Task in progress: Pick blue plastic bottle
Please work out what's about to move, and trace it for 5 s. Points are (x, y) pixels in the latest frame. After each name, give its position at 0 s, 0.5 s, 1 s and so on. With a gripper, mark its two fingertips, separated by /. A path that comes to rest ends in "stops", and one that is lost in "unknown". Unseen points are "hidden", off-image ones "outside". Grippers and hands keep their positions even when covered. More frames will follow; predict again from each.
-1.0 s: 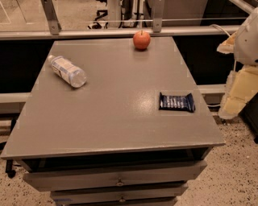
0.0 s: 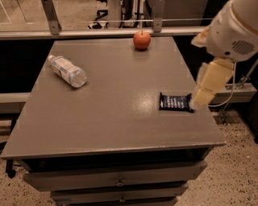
clear plastic bottle with blue label: (68, 72) (68, 72) (68, 72) (68, 72) (68, 72) (68, 72) (68, 72) (68, 72) (68, 72) (68, 68) (70, 57)
robot gripper: (197, 108)/(193, 104) (142, 91)/(140, 87) (90, 77)/(87, 73) (94, 75)/(91, 70) (84, 71)/(81, 66) (67, 67)/(65, 62) (50, 62)/(48, 57) (41, 69)/(40, 64) (41, 78)/(42, 72) (52, 78)/(55, 72) (58, 67)/(62, 60)

